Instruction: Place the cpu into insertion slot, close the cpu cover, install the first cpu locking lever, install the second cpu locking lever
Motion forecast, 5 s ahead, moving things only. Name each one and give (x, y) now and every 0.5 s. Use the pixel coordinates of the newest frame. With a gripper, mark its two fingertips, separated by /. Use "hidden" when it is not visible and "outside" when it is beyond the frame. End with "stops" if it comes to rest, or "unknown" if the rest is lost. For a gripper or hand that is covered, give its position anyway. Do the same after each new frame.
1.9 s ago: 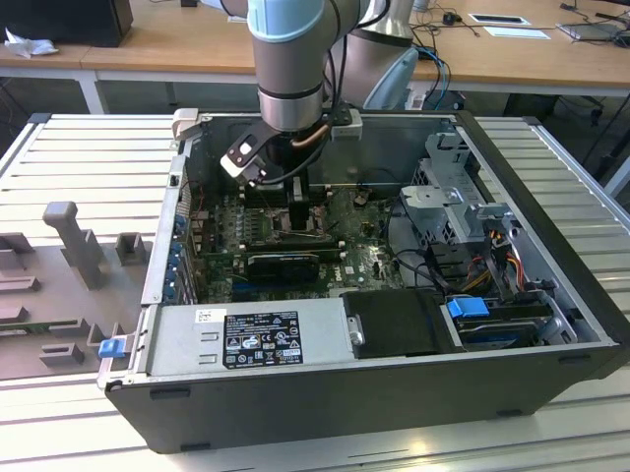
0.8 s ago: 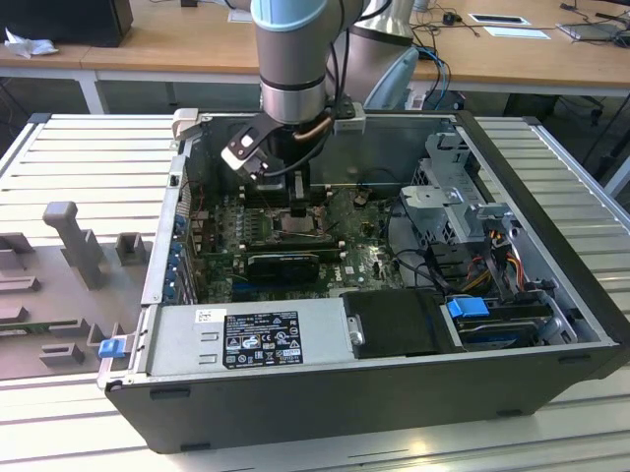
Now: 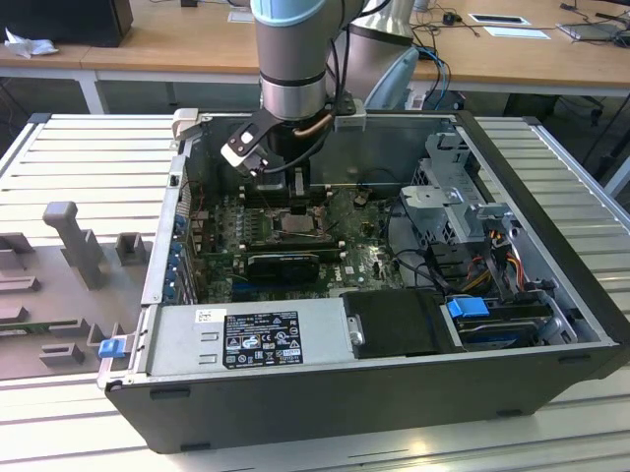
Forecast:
gripper: (299, 214)/(299, 214) (303, 214)/(303, 214) (303, 209)/(303, 208) (303, 206)/(303, 206) (304, 205)/(304, 205) (304, 205)/(304, 205) (305, 205)/(305, 204) (306, 204)/(306, 204) (306, 202)/(306, 202) (308, 198)/(308, 197) (314, 197)/(314, 196)

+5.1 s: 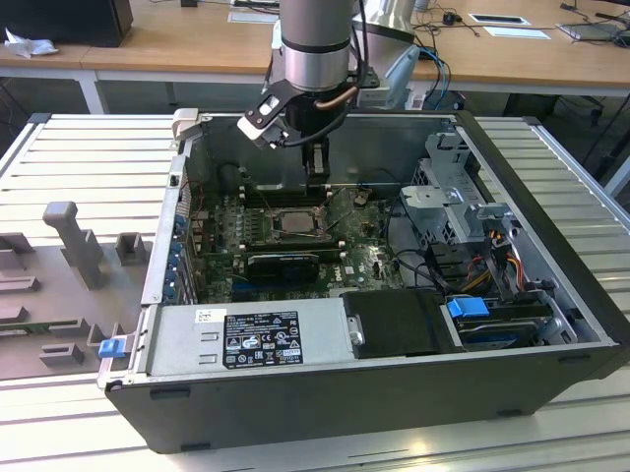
gripper: (315, 197)/(315, 196) (320, 196)/(320, 196) (325, 196)/(325, 195) (328, 195)/(328, 195) (333, 195)/(333, 195) (336, 195)/(336, 195) (339, 195)/(339, 195) (342, 195)/(341, 194) (344, 195)/(344, 194) stops

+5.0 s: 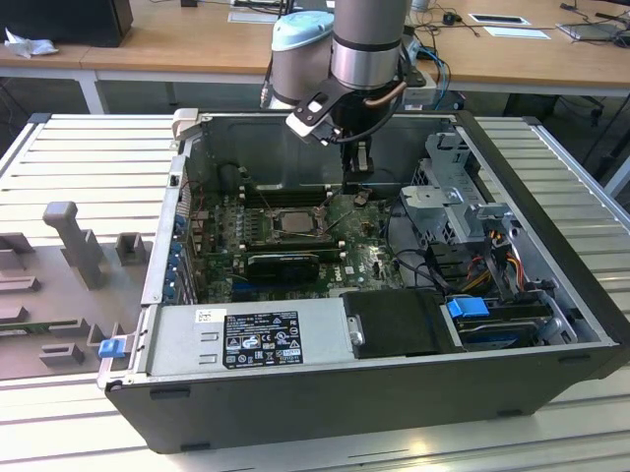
gripper: (349, 194)/(349, 194) (352, 194)/(352, 194) (356, 194)/(356, 194) (358, 195)/(357, 194) (360, 195)/(360, 195) (362, 196)/(362, 196) (362, 198)/(362, 198) (361, 201)/(361, 201) (360, 202)/(360, 201) stops

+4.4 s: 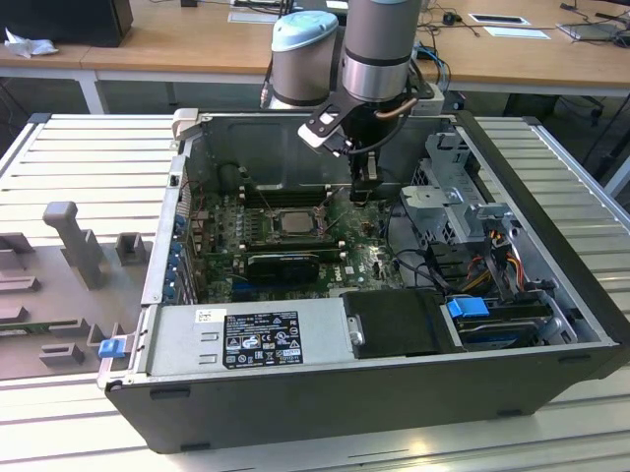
gripper: (358, 202)/(358, 201) (357, 202)/(357, 201) (354, 202)/(354, 201) (352, 202)/(352, 201) (351, 202)/(351, 201) (350, 202)/(350, 201) (349, 202)/(349, 202) stops

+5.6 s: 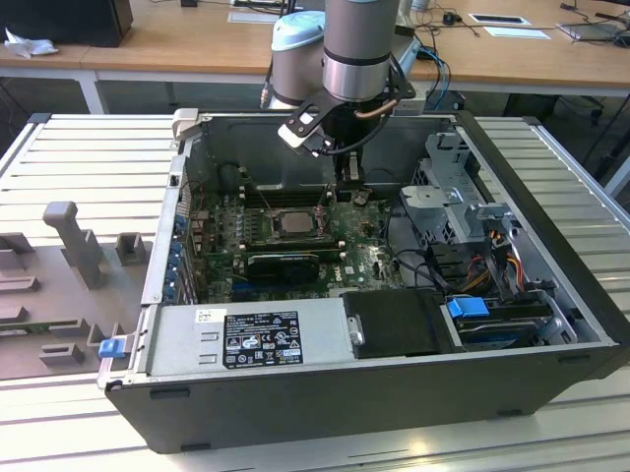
metal CPU cover: (326, 206) (325, 206) (324, 206) (323, 206) (321, 206) (317, 208) (312, 212) (307, 215) (302, 219) stops
CPU locking lever: (261, 195) (261, 195) (261, 195) (261, 195) (261, 195) (265, 196) (272, 197) (279, 198) (286, 200) (291, 201) (291, 201)
gripper: (343, 202)/(343, 202) (341, 202)/(341, 202) (340, 202)/(340, 202) (338, 202)/(338, 202) (334, 202)/(334, 202) (330, 202)/(330, 202) (327, 202)/(327, 202) (324, 202)/(324, 202) (321, 202)/(321, 202) (315, 204)/(315, 204) (311, 207)/(311, 207)

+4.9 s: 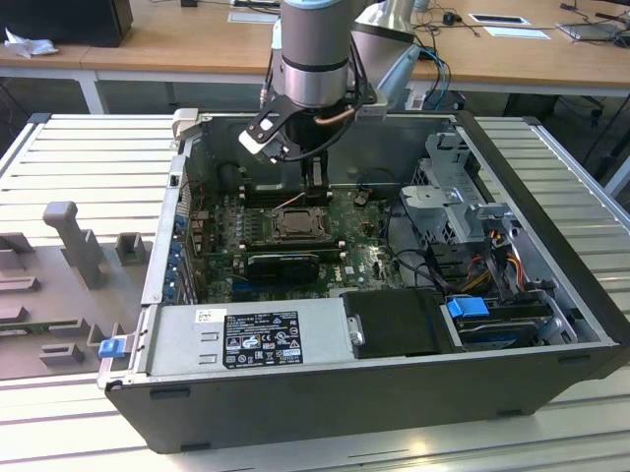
gripper: (313, 206)/(313, 206) (304, 208)/(304, 208) (297, 208)/(297, 208) (294, 208)/(294, 208) (291, 208)/(291, 208) (289, 209)/(289, 208) (286, 209)/(286, 208) (284, 209)/(284, 208) (282, 208)/(282, 208) (282, 203)/(282, 202) (282, 202)/(282, 201)

